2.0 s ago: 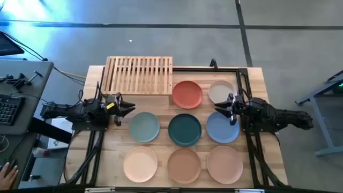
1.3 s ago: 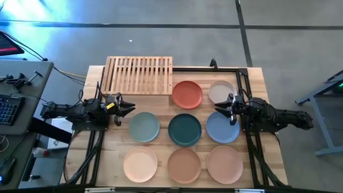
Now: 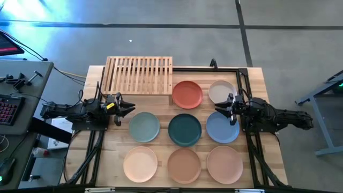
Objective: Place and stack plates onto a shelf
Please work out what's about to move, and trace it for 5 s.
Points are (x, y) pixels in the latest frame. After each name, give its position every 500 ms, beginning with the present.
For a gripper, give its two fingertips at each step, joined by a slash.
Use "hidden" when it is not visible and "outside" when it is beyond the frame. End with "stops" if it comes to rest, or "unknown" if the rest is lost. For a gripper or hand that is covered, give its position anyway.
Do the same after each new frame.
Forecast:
robot's left gripper: (136, 106)/(136, 108) (136, 106)/(136, 108) (135, 105)/(135, 108) (135, 104)/(134, 106) (135, 104)/(134, 105) (135, 104)/(134, 105) (132, 98)/(132, 99) (118, 84)/(116, 85) (122, 78)/(122, 79) (131, 77)/(132, 80) (133, 78)/(134, 81)
robot's right gripper: (215, 109)/(215, 105) (215, 109)/(215, 105) (215, 109)/(215, 105) (215, 109)/(215, 105) (215, 109)/(215, 105) (215, 109)/(215, 105) (218, 104)/(217, 101) (235, 92)/(235, 88) (223, 85)/(225, 81) (218, 90)/(221, 87) (214, 98)/(216, 96)

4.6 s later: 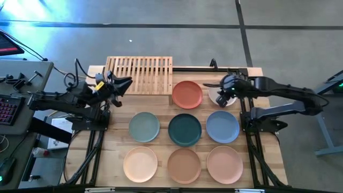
small white plate: (222, 93) (222, 93) (222, 93) (222, 93) (222, 93) (223, 93) (225, 94) (222, 88) (213, 77) (205, 65) (188, 58)
robot's right gripper: (217, 93)/(220, 90) (213, 99)/(216, 96) (213, 102)/(216, 99) (213, 103)/(215, 100) (214, 105)/(216, 102) (216, 107)/(218, 104) (218, 105)/(218, 105) (218, 103)/(218, 103) (212, 97)/(212, 97) (204, 81)/(204, 81) (188, 62)/(188, 62)

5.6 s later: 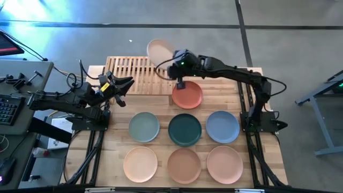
small white plate: (162, 54) (157, 68) (155, 74) stops
robot's left gripper: (133, 78)/(134, 80) (134, 79)/(135, 81) (134, 79)/(135, 81) (134, 79)/(135, 82) (134, 79)/(135, 81) (135, 80)/(136, 82) (138, 99)/(139, 101) (133, 114)/(134, 115) (127, 118)/(130, 119) (127, 120)/(129, 120) (128, 121)/(130, 122)
robot's right gripper: (169, 71)/(169, 71) (167, 83)/(167, 83) (167, 85)/(167, 85) (168, 84)/(168, 84) (168, 84)/(168, 84) (170, 84)/(169, 82) (176, 86)/(176, 83) (180, 93)/(180, 90) stops

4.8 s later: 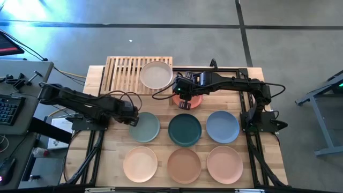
light green plate: (144, 127) (144, 127) (143, 127) (143, 130) (143, 126) (146, 115) (149, 103) (151, 96) (155, 95) (157, 95) (158, 95)
robot's left gripper: (126, 120)/(129, 121) (128, 122)/(130, 123) (129, 124)/(131, 124) (130, 124)/(130, 124) (130, 117)/(131, 117) (135, 105)/(135, 105) (135, 94)/(135, 94) (136, 87)/(136, 87) (141, 85)/(141, 85) stops
robot's right gripper: (181, 94)/(182, 91) (181, 94)/(182, 91) (182, 94)/(182, 91) (182, 94)/(182, 91) (175, 97)/(175, 94) (161, 93)/(162, 90) (160, 88)/(161, 85) (164, 86)/(165, 83) (168, 85)/(170, 83) stops

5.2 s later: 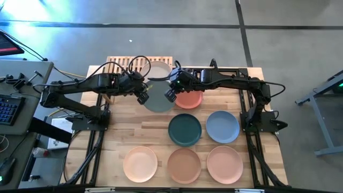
light green plate: (159, 95) (159, 92) (159, 83) (158, 60) (158, 59) (156, 70) (156, 73) stops
robot's left gripper: (143, 85)/(145, 87) (141, 81)/(143, 84) (139, 74)/(141, 77) (138, 72)/(140, 75) stops
robot's right gripper: (170, 86)/(170, 86) (171, 84)/(171, 84) (171, 72)/(171, 72) (173, 46)/(173, 46) (170, 54)/(170, 54) (168, 63)/(168, 63) stops

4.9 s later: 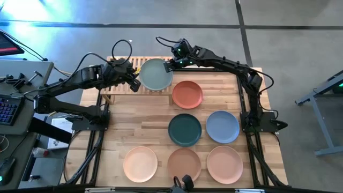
robot's left gripper: (136, 71)/(138, 73) (136, 71)/(138, 73) (136, 71)/(138, 73) (136, 71)/(138, 73) (136, 71)/(138, 73) (135, 70)/(138, 72) (137, 72)/(139, 74) (144, 85)/(146, 87) (149, 94)/(151, 96) (150, 99)/(152, 102) (151, 101)/(152, 104)
robot's right gripper: (168, 66)/(168, 66) (167, 66)/(168, 66) (167, 65)/(170, 64) (170, 72)/(172, 71) (184, 101)/(187, 99) (188, 114)/(191, 111) (199, 123)/(201, 120) (204, 141)/(205, 138) (198, 152)/(199, 148) (197, 156)/(199, 153) (195, 156)/(197, 153)

